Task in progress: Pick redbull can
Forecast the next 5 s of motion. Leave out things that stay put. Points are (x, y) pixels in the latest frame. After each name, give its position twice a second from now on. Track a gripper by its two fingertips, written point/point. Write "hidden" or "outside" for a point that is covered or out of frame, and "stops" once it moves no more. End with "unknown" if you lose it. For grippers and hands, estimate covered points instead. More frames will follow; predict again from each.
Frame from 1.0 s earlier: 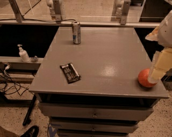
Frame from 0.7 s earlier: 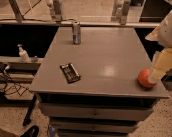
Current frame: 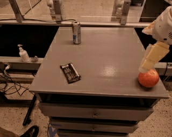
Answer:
robot gripper: (142, 71)/(143, 31) (120, 62)/(126, 28) (98, 53)/(108, 24) (92, 51)/(103, 23) (85, 49)/(98, 23) (80, 47)/(94, 22) (77, 45)/(91, 23) (73, 43)/(88, 24) (70, 39)/(82, 26) (72, 36)/(79, 29) (73, 34)/(79, 28)

